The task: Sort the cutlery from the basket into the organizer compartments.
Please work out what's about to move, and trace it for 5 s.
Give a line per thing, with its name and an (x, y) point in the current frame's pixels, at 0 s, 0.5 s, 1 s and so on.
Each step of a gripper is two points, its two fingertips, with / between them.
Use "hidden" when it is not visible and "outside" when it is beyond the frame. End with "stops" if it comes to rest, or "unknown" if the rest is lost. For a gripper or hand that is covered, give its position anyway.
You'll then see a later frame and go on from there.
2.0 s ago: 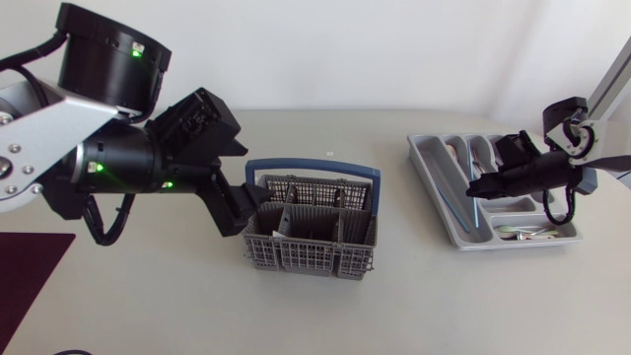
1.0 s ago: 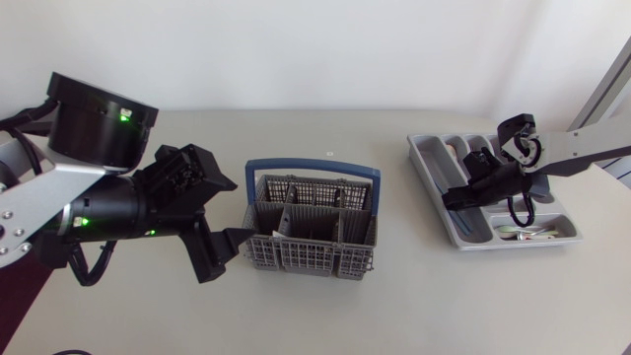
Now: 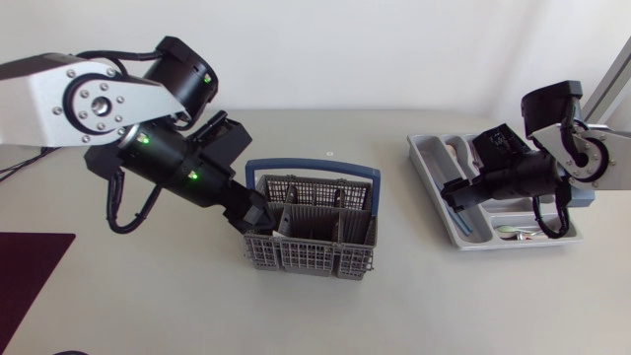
small metal spoon: (295, 242) hidden hidden (295, 242) (295, 242) (295, 242) (296, 241) (299, 239) (301, 235) (294, 218) (288, 211)
robot's left gripper: (248, 215)/(273, 235) (255, 230)/(278, 246) (262, 228)/(282, 241) (266, 231)/(280, 239) (270, 235)/(281, 241) (271, 235)/(280, 241) (271, 236)/(278, 241) (271, 238)/(277, 241) (281, 239)/(281, 239) (273, 219)/(274, 219) (270, 213)/(270, 213)
robot's right gripper: (439, 197)/(473, 185) (436, 196)/(471, 182) (434, 198)/(469, 184) (433, 198)/(468, 182) (412, 212)/(446, 187) (370, 259)/(396, 219) (364, 266)/(390, 223) (363, 268)/(389, 224) (364, 275)/(389, 230) (362, 278)/(386, 233) (360, 287)/(383, 238)

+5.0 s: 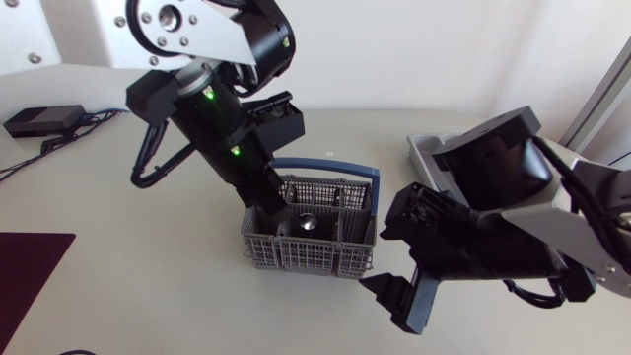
small metal spoon: (288, 211) (307, 144) (340, 95) (354, 87) (360, 92) (360, 100) (353, 99) (353, 96) (360, 97) (364, 97) (367, 97)
robot's left gripper: (270, 213)/(270, 213) (271, 152)/(271, 152) (308, 125)/(308, 125) (332, 111)/(332, 111) (346, 115)/(346, 116) (350, 120)/(350, 120) (344, 111)/(344, 112) (343, 108)/(343, 108) (353, 108)/(353, 108) (354, 107)/(354, 107) (355, 117)/(355, 117)
robot's right gripper: (360, 287)/(383, 238) (369, 251)/(398, 203) (360, 176)/(388, 161) (379, 101)/(391, 119) (362, 83)/(371, 108) (356, 80)/(360, 95) (364, 75)/(368, 90) (359, 79)/(363, 95) (349, 88)/(354, 104) (349, 88)/(354, 103) (352, 87)/(356, 96)

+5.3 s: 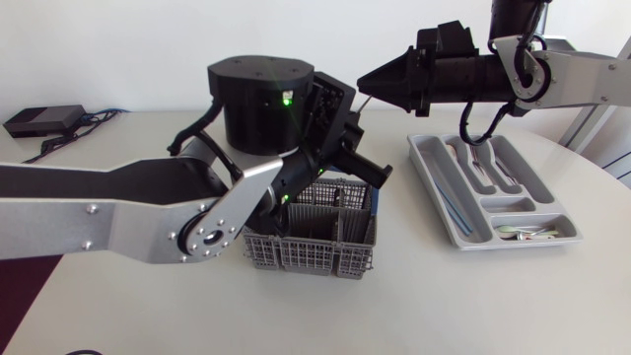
small metal spoon: (370, 98) (374, 93) (380, 101) (432, 123) (484, 146) (517, 187) (541, 227) (534, 232) (527, 230) stops
robot's left gripper: (359, 124)/(359, 124) (359, 134)/(360, 135) (330, 102)/(366, 125) (271, 79)/(316, 106) (240, 85)/(286, 112) (227, 84)/(274, 113) (227, 83)/(274, 114) (222, 79)/(271, 110) (218, 79)/(267, 111) (189, 97)/(237, 127) (187, 156)/(217, 177)
robot's right gripper: (355, 82)/(357, 88) (353, 83)/(353, 84) (356, 105)/(356, 105) (403, 121)/(403, 121) (462, 148)/(462, 147) (517, 210)/(517, 210) (535, 233)/(535, 233) (530, 236)/(530, 236) (528, 237)/(525, 219) (515, 228)/(516, 189) (422, 227)/(428, 197)

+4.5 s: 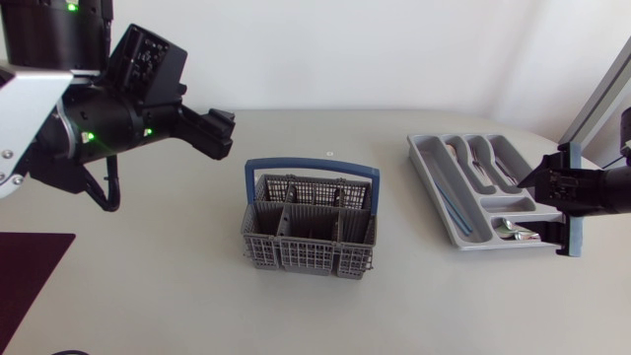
gray cutlery basket with blue handle: (311, 220) (311, 220) (311, 220) (305, 209) (305, 199) stops
robot's left gripper: (189, 97)/(237, 127) (187, 156)/(217, 177) (235, 221)/(236, 223) (245, 226)/(245, 226) (247, 214)/(247, 214) (245, 216)/(245, 216) (190, 177)/(190, 178) (126, 151)/(160, 171) (75, 159)/(133, 181) (76, 198)/(134, 209) (84, 222)/(138, 225)
robot's right gripper: (515, 228)/(516, 189) (422, 227)/(428, 197) (375, 237)/(375, 235) (363, 218)/(363, 218) (363, 207)/(363, 207) (372, 214)/(372, 214) (420, 177)/(420, 176) (463, 180)/(501, 148) (490, 198)/(549, 165) (494, 212)/(556, 197) (495, 221)/(552, 219)

